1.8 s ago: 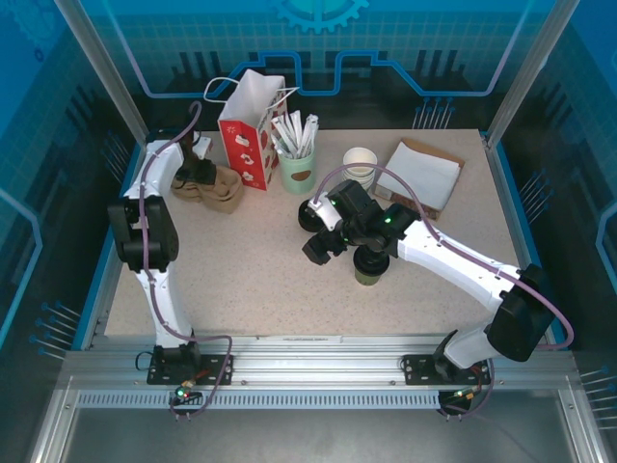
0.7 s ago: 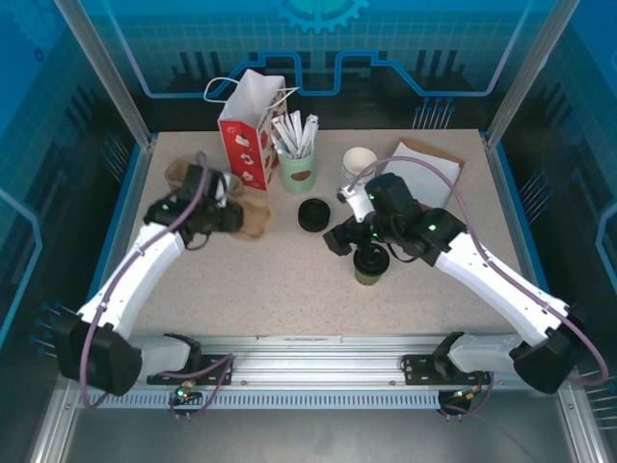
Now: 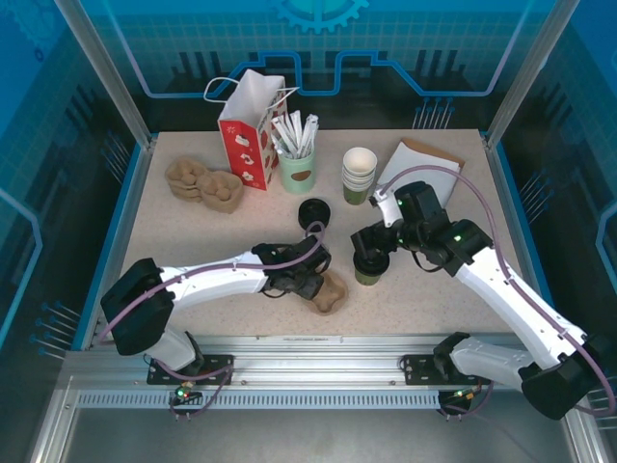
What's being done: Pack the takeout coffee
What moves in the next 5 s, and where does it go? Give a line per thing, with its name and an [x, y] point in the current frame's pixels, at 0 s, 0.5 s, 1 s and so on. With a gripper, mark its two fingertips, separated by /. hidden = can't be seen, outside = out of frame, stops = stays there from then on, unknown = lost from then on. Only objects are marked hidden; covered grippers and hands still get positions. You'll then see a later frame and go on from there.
red and white paper bag: [254, 130] [254, 130] [254, 130] [254, 130] [254, 130] [254, 130] [254, 130] [254, 126] [255, 120] [233, 74] [234, 73]
robot's left gripper: [300, 277]/[313, 285] [311, 268]/[316, 284] [321, 269]/[321, 285] [318, 256]/[318, 278] [256, 147]/[281, 161] [247, 113]/[271, 122] [255, 111]/[271, 118] [262, 110]/[268, 113] [265, 104]/[265, 104] [247, 69]/[247, 69] [241, 71]/[242, 71]
robot's right gripper: [357, 236]/[387, 221] [375, 226]/[407, 217] [377, 226]/[409, 217] [378, 229]/[409, 220] [355, 226]/[386, 212] [346, 226]/[377, 211] [347, 225]/[378, 210] [347, 229]/[378, 214] [348, 230]/[378, 215] [351, 228]/[382, 213] [355, 226]/[387, 209]

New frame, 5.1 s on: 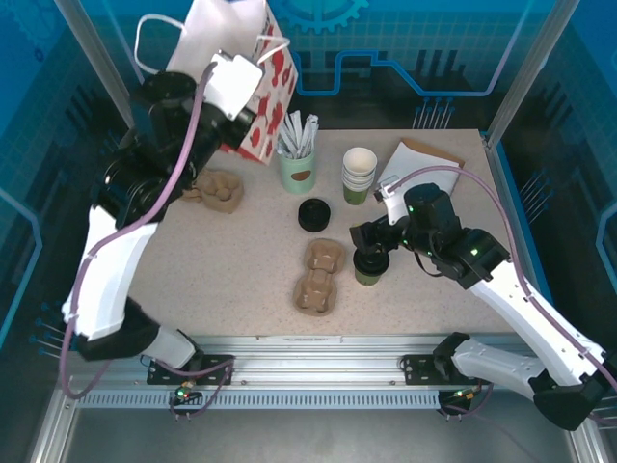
red and white paper bag: [234, 73] [234, 169] [241, 225] [258, 221] [268, 216] [274, 211] stops
stack of black lids: [314, 215] [314, 215] [315, 214] [316, 213] [319, 209] [322, 204] stops
robot's left gripper: [241, 83]/[241, 83] [245, 193]/[246, 193] [257, 223]/[257, 223] [275, 218]/[276, 219] [284, 208]/[284, 208] [287, 203]/[290, 206] [276, 200]/[298, 217] [300, 262]/[322, 274] [309, 280]/[328, 286] [311, 275]/[328, 279] [314, 275]/[329, 278]
robot's right gripper: [356, 226]/[387, 209] [363, 234]/[395, 216] [362, 237]/[394, 219] [361, 238]/[393, 221] [360, 241]/[392, 224] [359, 241]/[391, 225] [358, 238]/[391, 221] [372, 226]/[406, 216] [372, 233]/[406, 223] stops

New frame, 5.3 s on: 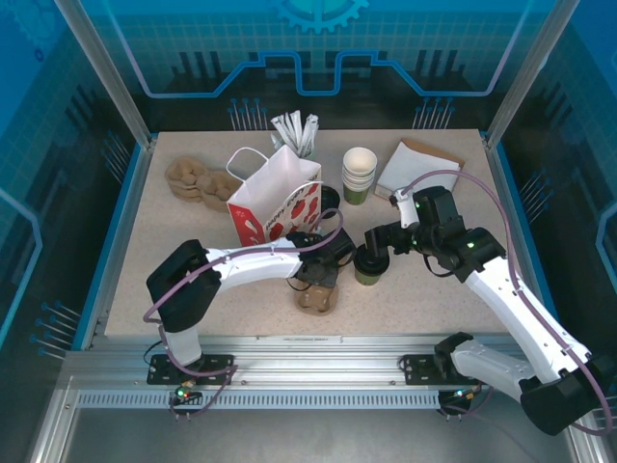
robot's left gripper: [314, 274]/[327, 277] [312, 276]/[324, 281] [308, 278]/[323, 283] [310, 275]/[325, 280] [310, 276]/[325, 281] [310, 276]/[325, 281] [309, 278]/[325, 284] [308, 280]/[323, 286] [308, 281]/[323, 287] [306, 283]/[320, 288] [309, 277]/[321, 282]

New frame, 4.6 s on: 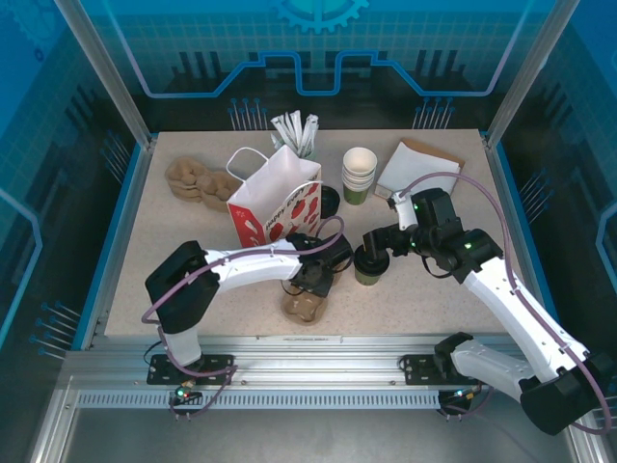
brown pulp cup carrier: [315, 287] [315, 279] [323, 257] [295, 192] [251, 129] [257, 133] [261, 144] [271, 150] [274, 161] [274, 165] [271, 170]
robot's left gripper: [306, 283]/[320, 288] [310, 274]/[321, 280] [316, 263]/[325, 270] [302, 191]/[311, 198] [245, 131]/[256, 134] [251, 133]/[262, 136] [255, 142]/[266, 146] [266, 149]/[276, 153] [269, 158]/[278, 162] [269, 162]/[278, 166] [267, 167]/[275, 170]
robot's right gripper: [369, 238]/[401, 227] [369, 237]/[401, 227] [389, 201]/[426, 193] [390, 196]/[425, 191] [341, 161]/[365, 156] [297, 155]/[315, 147] [297, 162]/[305, 157] [301, 160]/[304, 158] stops

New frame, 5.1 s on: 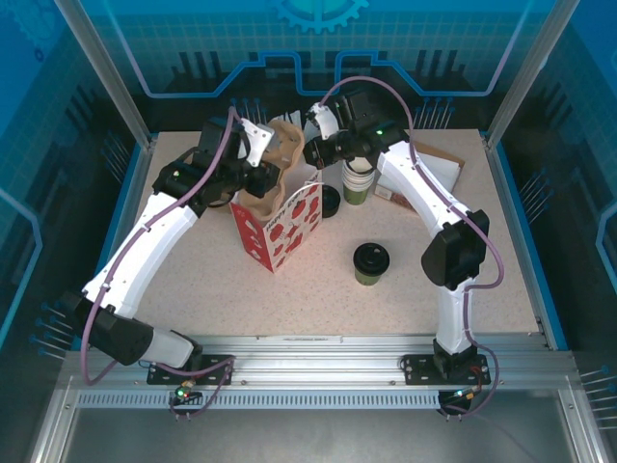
brown pulp cup carrier: [271, 171] [272, 179] [274, 187] [274, 188] [275, 189] [275, 191] [276, 194] [275, 196] [272, 198] [271, 201] [269, 205]
robot's left gripper: [266, 168]/[275, 172] [267, 178]/[275, 182] [268, 185]/[276, 189] [268, 186]/[276, 190] [269, 187]/[277, 191] [269, 187]/[276, 193] [268, 188]/[275, 194] [268, 191]/[275, 197] [267, 196]/[275, 202] [268, 200]/[276, 206] [269, 203]/[276, 209]
robot's right gripper: [303, 156]/[305, 155] [303, 156]/[305, 155] [306, 155]/[309, 154] [307, 155]/[311, 154] [307, 155]/[311, 154] [307, 155]/[311, 154] [307, 155]/[312, 154] [307, 155]/[313, 154] [306, 154]/[319, 151] [322, 149]/[340, 144] [332, 171]/[351, 166]

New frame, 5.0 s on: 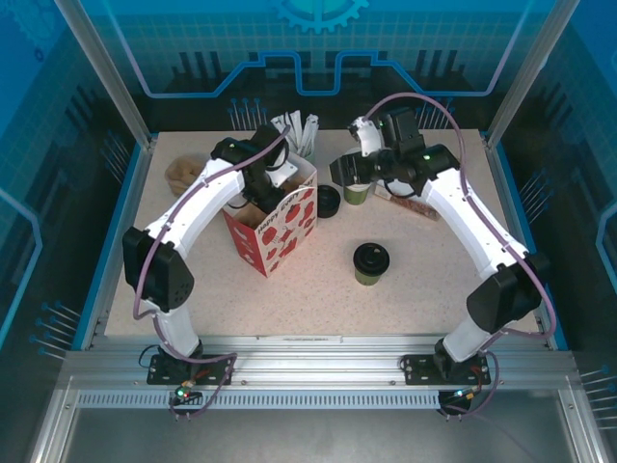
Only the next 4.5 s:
robot's left gripper: [269, 204]/[276, 209] [270, 207]/[277, 213] [270, 214]/[278, 219] [271, 222]/[279, 228] [273, 230]/[282, 235] [272, 230]/[284, 237] [270, 217]/[289, 227] [268, 185]/[288, 195] [260, 148]/[285, 155] [300, 189]/[321, 200]
robot's right gripper: [332, 172]/[351, 167] [343, 186]/[363, 180] [343, 190]/[363, 184] [343, 193]/[363, 187] [343, 195]/[363, 190] [343, 196]/[363, 190] [343, 196]/[363, 190] [343, 196]/[363, 190] [349, 212]/[371, 206] [374, 248]/[397, 250]

